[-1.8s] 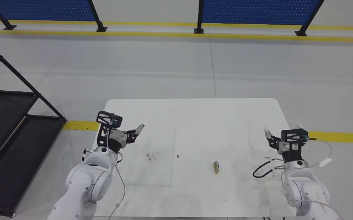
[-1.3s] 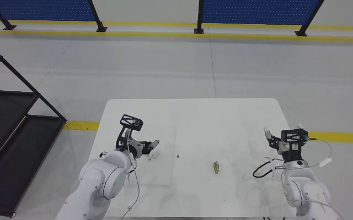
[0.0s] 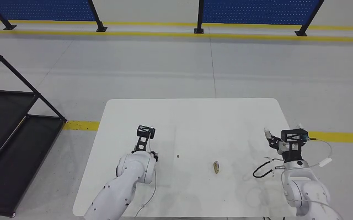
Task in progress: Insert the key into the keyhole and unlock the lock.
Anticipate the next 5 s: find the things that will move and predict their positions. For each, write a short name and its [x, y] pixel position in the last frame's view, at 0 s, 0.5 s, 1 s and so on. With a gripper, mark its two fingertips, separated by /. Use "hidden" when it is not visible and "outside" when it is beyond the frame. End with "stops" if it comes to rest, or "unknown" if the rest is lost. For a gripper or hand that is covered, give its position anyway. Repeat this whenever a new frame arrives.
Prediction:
small silver key: hidden hidden hidden hidden hidden hidden [151, 160] [146, 151] [144, 153] [151, 144] [145, 143]
robot's left gripper: [134, 150]/[160, 156] [144, 152]/[152, 154] [148, 153]/[148, 153] [147, 152]/[147, 152] [142, 152]/[143, 152] [143, 155]/[143, 155] [148, 156]/[148, 156] [145, 145]/[145, 145] [141, 147]/[141, 147] [151, 142]/[151, 142] [145, 141]/[145, 141]

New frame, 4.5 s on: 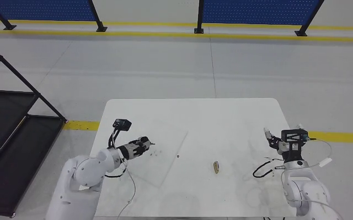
small silver key: [151, 144] [145, 143] [141, 140] [137, 137] stops
robot's left gripper: [151, 142]/[151, 142] [145, 141]/[145, 141] [136, 135]/[136, 135] stops
robot's right gripper: [262, 129]/[300, 127] [262, 129]/[300, 127] [262, 129]/[300, 127] [248, 129]/[285, 121] [215, 153]/[243, 137] [208, 165]/[234, 151] [205, 169]/[233, 155] [199, 173]/[227, 157] [201, 175]/[226, 160] [209, 172]/[222, 165] [213, 171]/[220, 166]

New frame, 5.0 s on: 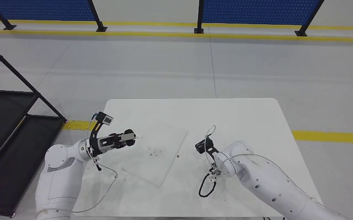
small silver key: [137, 137] [137, 137] [137, 137] [137, 137] [137, 137] [137, 137] [152, 139] [166, 141] [173, 139] stops
brass padlock: hidden hidden [204, 152] [204, 143] [204, 143] [202, 137] [202, 139] [201, 139] [201, 140] [200, 143] [197, 146]
robot's left gripper: [136, 135]/[136, 135] [136, 135]/[136, 135] [136, 135]/[136, 135] [136, 135]/[136, 135] [136, 135]/[136, 135] [136, 135]/[136, 135] [137, 135]/[136, 135] [164, 141]/[164, 141] [173, 135]/[173, 135] stops
robot's right gripper: [213, 171]/[220, 166] [213, 167]/[214, 167] [202, 152]/[202, 152] [201, 144]/[200, 144] [201, 144]/[200, 144] [200, 138]/[200, 138] [199, 140]/[199, 140] [199, 140]/[199, 140] [199, 140]/[199, 140] [198, 141]/[198, 141] [195, 148]/[195, 148]

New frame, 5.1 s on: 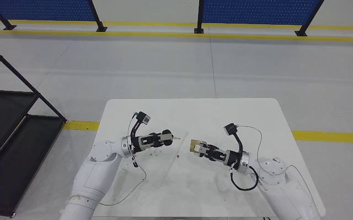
small silver key: [175, 138] [177, 139] [181, 143] [183, 143] [184, 143] [185, 143] [182, 142] [177, 138] [171, 134] [167, 132] [167, 131]
robot's left gripper: [173, 135]/[173, 135] [175, 137]/[175, 137] [180, 141]/[179, 141] [181, 141]/[181, 141] [182, 140]/[182, 140] [182, 140]/[182, 140] [183, 141]/[183, 141] [179, 139]/[179, 139] [173, 137]/[173, 137] [167, 132]/[167, 132] [172, 135]/[172, 135]

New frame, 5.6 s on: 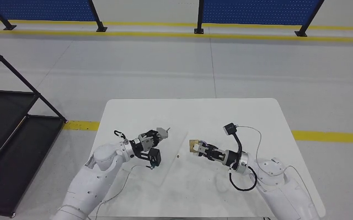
small silver key: [167, 131] [166, 134] [166, 136] [168, 145] [171, 154] [172, 158] [173, 156] [175, 154] stops
brass padlock: [196, 146] [196, 146] [196, 146] [194, 148] [190, 151] [189, 152] [191, 150] [191, 148] [190, 149] stops
robot's left gripper: [168, 132]/[168, 132] [169, 140]/[169, 140] [167, 137]/[167, 137] [168, 152]/[168, 152] [170, 160]/[170, 160] [171, 161]/[171, 161] [171, 159]/[171, 159] [174, 158]/[174, 158] stops
robot's right gripper: [193, 147]/[193, 146] [193, 147]/[193, 146] [193, 147]/[193, 146] [190, 149]/[190, 149] [186, 154]/[186, 154] [186, 153]/[186, 153] [188, 152]/[188, 152] [189, 148]/[189, 148] [187, 150]/[187, 150] stops

